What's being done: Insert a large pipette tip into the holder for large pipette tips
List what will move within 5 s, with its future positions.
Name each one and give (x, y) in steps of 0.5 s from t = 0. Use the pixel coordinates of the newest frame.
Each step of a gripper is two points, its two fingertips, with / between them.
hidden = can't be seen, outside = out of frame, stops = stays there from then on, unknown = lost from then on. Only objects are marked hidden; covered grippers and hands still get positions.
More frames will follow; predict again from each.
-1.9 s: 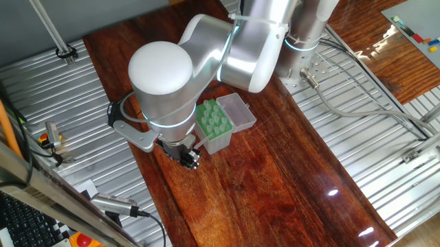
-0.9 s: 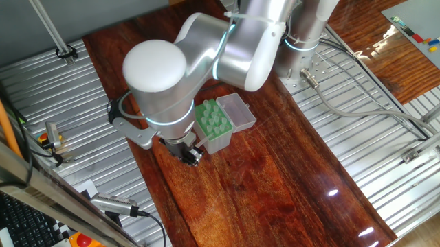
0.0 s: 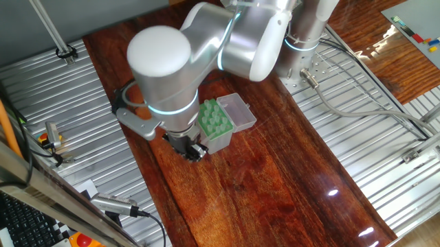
gripper: (191, 158)/(188, 156) (190, 157)/(187, 156) (187, 160)/(185, 158) (188, 158)/(185, 156) (188, 157)/(185, 156) (190, 156)/(187, 154) (191, 156)/(188, 154) (192, 155)/(189, 154) (195, 158)/(184, 152) (192, 165)/(174, 155) (184, 173)/(169, 164)

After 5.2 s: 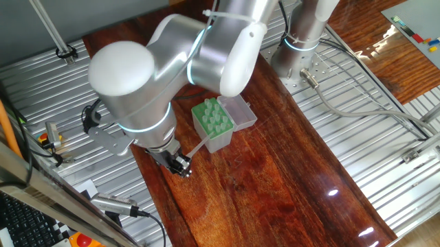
gripper: (182, 173)/(170, 165) (182, 171)/(171, 164) (182, 172)/(171, 165) (183, 171)/(171, 164) (182, 171)/(171, 164) (182, 171)/(171, 164) (182, 171)/(171, 164) (179, 172)/(167, 165) (183, 168)/(171, 162) (184, 166)/(173, 159) (192, 163)/(180, 157)

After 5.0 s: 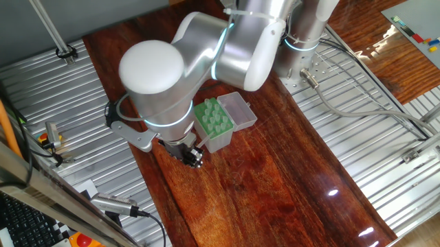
gripper: (192, 163)/(180, 157) (193, 164)/(182, 157) (193, 163)/(182, 156) (193, 164)/(182, 157) (191, 161)/(185, 158) (190, 160)/(188, 158) (190, 160)/(187, 158) (190, 157)/(187, 155) (190, 153)/(187, 151) stops

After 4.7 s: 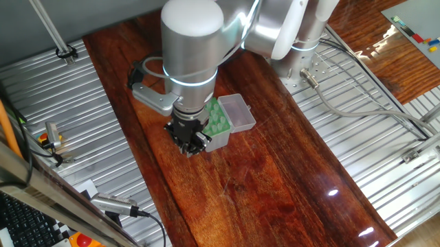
gripper: (188, 153)/(185, 151) (188, 153)/(185, 151) (188, 154)/(185, 152) (188, 152)/(185, 150) (188, 151)/(185, 149) (189, 151)/(186, 149) (190, 150)/(187, 149) (192, 149)/(189, 147) (192, 149)/(189, 147) (194, 150)/(186, 146) (195, 157)/(174, 145)

